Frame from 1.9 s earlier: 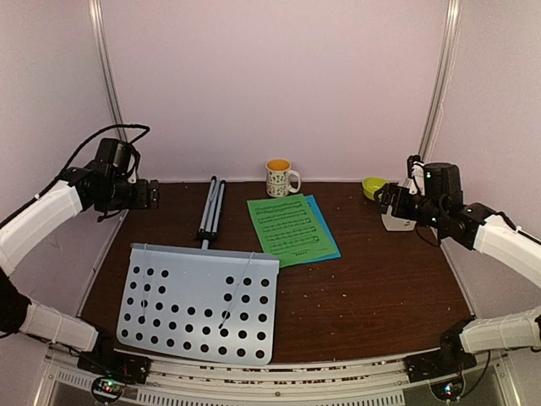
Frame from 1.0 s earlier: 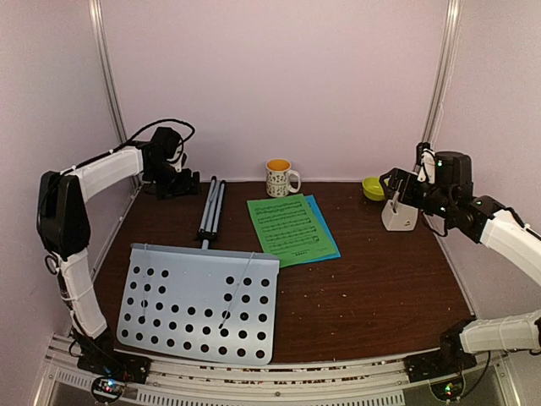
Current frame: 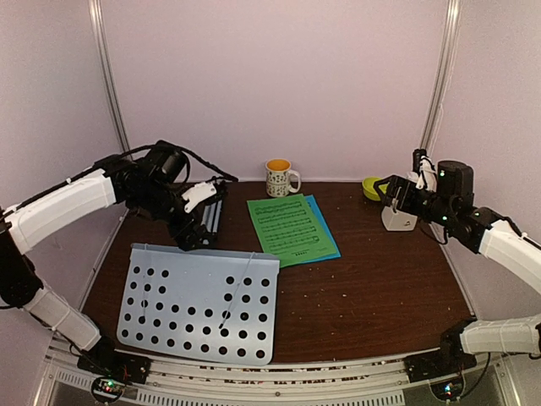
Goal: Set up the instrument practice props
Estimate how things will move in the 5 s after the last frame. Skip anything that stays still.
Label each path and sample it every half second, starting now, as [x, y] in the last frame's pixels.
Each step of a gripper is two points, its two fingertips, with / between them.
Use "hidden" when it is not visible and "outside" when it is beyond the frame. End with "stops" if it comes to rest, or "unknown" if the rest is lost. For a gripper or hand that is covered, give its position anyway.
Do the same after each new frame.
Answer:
white perforated music stand: [200, 289] [200, 289] [200, 289] [201, 289] [219, 278] [248, 258] [268, 215] [277, 160] [276, 140] [282, 136] [288, 131]
robot's left gripper: [200, 221]/[212, 246] [214, 240]/[217, 263] [215, 250]/[216, 259] [217, 253]/[217, 257] [221, 248]/[221, 249] [231, 200]/[231, 201] [229, 145]/[229, 145] [222, 101]/[222, 100] [223, 87]/[223, 87] [224, 92]/[224, 91] [218, 101]/[219, 100]
robot's right gripper: [375, 185]/[400, 193] [375, 184]/[399, 193] [375, 184]/[398, 194] [377, 183]/[400, 192] [385, 179]/[407, 188] [400, 175]/[423, 185] [396, 176]/[418, 179] [335, 162]/[358, 153] [272, 154]/[294, 138] [250, 146]/[267, 132] [253, 141]/[261, 136]

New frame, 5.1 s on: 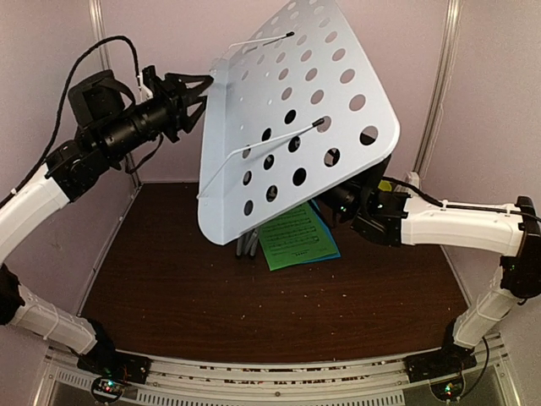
white perforated music stand: [290, 130] [307, 124] [332, 101] [354, 79] [347, 94] [343, 108] [346, 107] [350, 107] [352, 110] [353, 113] [348, 114]
robot's left gripper: [208, 96]/[210, 78] [131, 77]/[126, 43] [172, 166]/[194, 161] [226, 219]/[245, 233] [279, 218]/[296, 234] [297, 205]/[312, 217] [303, 205]/[319, 217] [301, 205]/[314, 215] [300, 201]/[312, 210] [303, 209]/[307, 212] [298, 225]/[301, 229]
robot's right gripper: [253, 142]/[262, 137] [269, 139]/[277, 134] [310, 113]/[319, 111] [353, 92]/[363, 93] [352, 107]/[362, 109] [349, 119]/[359, 121] [353, 118]/[363, 120] [354, 117]/[364, 118] [353, 118]/[363, 120] stops

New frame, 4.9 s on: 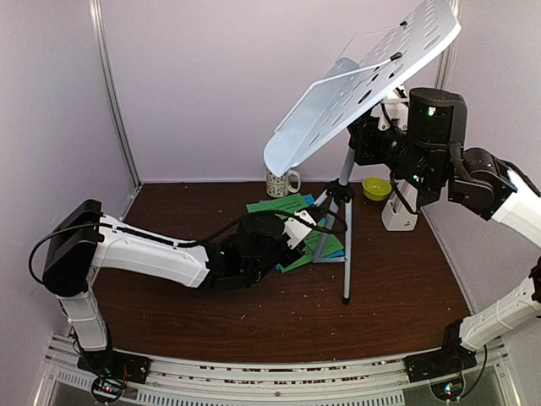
white perforated music stand: [351, 113] [325, 115] [337, 103] [344, 94] [330, 100] [295, 110] [281, 120] [278, 123] [276, 119] [275, 118] [273, 115]
robot's left gripper: [298, 224]/[301, 228] [270, 239]/[282, 256] [247, 259]/[264, 285] [236, 249]/[252, 283] [214, 229]/[232, 253] [228, 232]/[242, 255] [237, 224]/[247, 244] [247, 230]/[250, 237] [247, 230]/[250, 235] stops
robot's right gripper: [352, 121]/[362, 121] [317, 122]/[327, 120] [313, 111]/[322, 109] [311, 106]/[318, 103] [281, 122]/[286, 117] [251, 130]/[251, 124] [246, 153]/[246, 146] [244, 154]/[244, 147] [257, 150]/[258, 118] [294, 209]/[303, 179] [282, 246]/[290, 223]

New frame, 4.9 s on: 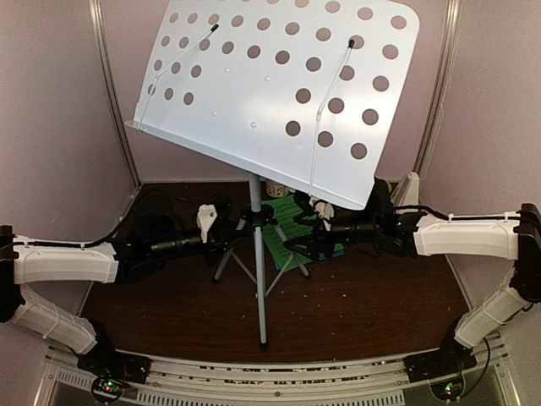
white perforated music stand: [274, 116] [267, 108] [257, 105] [254, 105] stops
green sheet of music: [292, 232] [292, 232] [292, 232] [292, 232] [292, 232] [292, 232] [316, 232] [338, 240] [344, 242] stops
blue sheet of paper: [298, 231] [298, 231] [298, 231] [298, 231] [298, 231] [298, 231] [321, 233] [342, 242] [347, 244] stops
robot's left gripper: [246, 228]/[248, 232] [244, 224]/[246, 228] [239, 222]/[241, 227] [236, 223]/[238, 228] [235, 223]/[237, 227] [234, 223]/[236, 228] [231, 224]/[233, 228] [230, 224]/[232, 228] [231, 221]/[235, 228] [221, 232]/[229, 246] [223, 234]/[228, 242]
robot's right gripper: [285, 244]/[294, 220] [281, 239]/[284, 229] [283, 239]/[289, 223] [306, 193]/[323, 189] [301, 217]/[316, 215] [309, 239]/[325, 237] [334, 253]/[349, 253] [354, 259]/[369, 261] [315, 247]/[332, 239] [277, 242]/[289, 225] [264, 232]/[271, 220]

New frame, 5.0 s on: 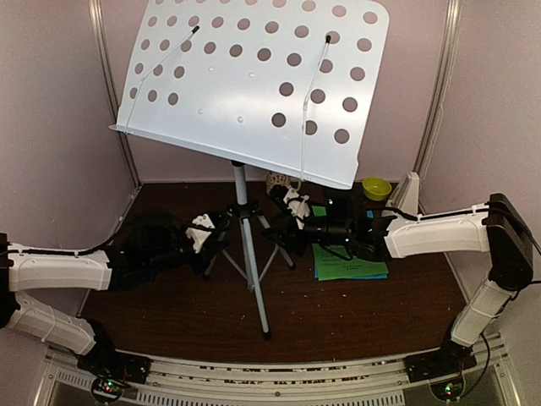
white perforated music stand: [250, 104] [255, 98] [268, 92] [267, 88] stops
robot's left gripper: [223, 234]/[228, 242] [229, 234]/[231, 237] [236, 222]/[238, 225] [241, 219]/[243, 222] [239, 215]/[249, 229] [218, 217]/[236, 239] [162, 185]/[178, 186] [136, 121]/[142, 120] [135, 84]/[133, 85] [150, 82]/[146, 81] [164, 91]/[162, 90]
robot's right gripper: [264, 232]/[271, 220] [268, 224]/[270, 218] [276, 211]/[278, 206] [279, 207]/[281, 202] [281, 205]/[289, 190] [292, 202]/[309, 176] [344, 187]/[365, 181] [383, 130]/[393, 137] [381, 111]/[382, 119] [363, 122]/[365, 125] [360, 120]/[362, 121]

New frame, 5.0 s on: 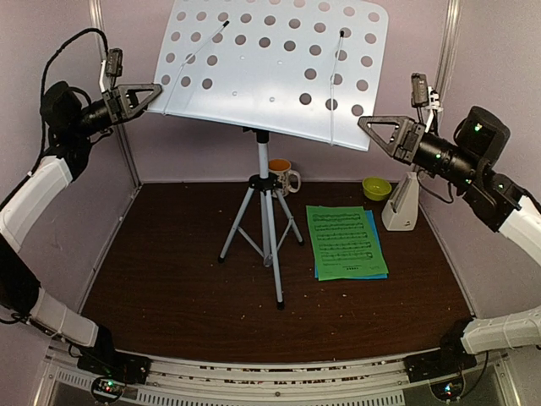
robot's left gripper: [164, 90]/[162, 90] [163, 98]/[163, 98] [159, 105]/[158, 105] [160, 110]/[160, 111] [163, 117]/[164, 118] [166, 118]/[167, 120] [166, 113]/[166, 114] [167, 107]/[168, 109] [164, 107]/[170, 113] [133, 118]/[143, 120] [130, 162]/[145, 156]
robot's right gripper: [360, 120]/[362, 121] [359, 116]/[360, 117] [359, 110]/[360, 111] [358, 103]/[359, 103] [358, 98]/[359, 98] [358, 96]/[359, 96] [359, 100]/[360, 99] [359, 105]/[360, 104] [357, 105]/[366, 103] [393, 86]/[412, 88] [365, 179]/[390, 181]

